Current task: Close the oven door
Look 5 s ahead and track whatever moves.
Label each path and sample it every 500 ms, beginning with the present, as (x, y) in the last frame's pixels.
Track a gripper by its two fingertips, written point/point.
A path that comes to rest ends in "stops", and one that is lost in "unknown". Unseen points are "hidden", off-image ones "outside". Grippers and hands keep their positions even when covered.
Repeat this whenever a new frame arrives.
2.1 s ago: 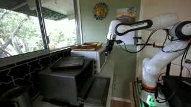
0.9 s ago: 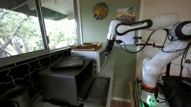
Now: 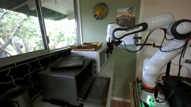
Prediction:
toaster oven door: (98, 90) (98, 90) (98, 90) (98, 90) (98, 90) (98, 90) (98, 90) (98, 88) (96, 84) (93, 80) (93, 80)
gripper: (111, 54)/(108, 57) (111, 55)/(107, 57) (111, 64)/(109, 65) (112, 70)/(110, 69) (110, 73)/(109, 71) (109, 77)/(108, 74) (110, 79)/(108, 74) (109, 78)/(107, 72) (104, 72)/(101, 64) (100, 64)/(98, 56) (101, 62)/(98, 55)

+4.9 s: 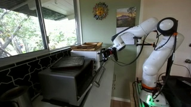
toaster oven door: (93, 80) (93, 80) (93, 80) (93, 80) (91, 80) (88, 79) (87, 78) stops
gripper: (100, 62)/(98, 55) (106, 65)/(102, 59) (108, 69)/(104, 63) (107, 69)/(105, 67) (103, 66)/(103, 65) (98, 63)/(98, 63) (95, 62)/(95, 62) (93, 63)/(93, 62) (98, 59)/(96, 54) (108, 53)/(107, 47) (113, 50)/(114, 46)

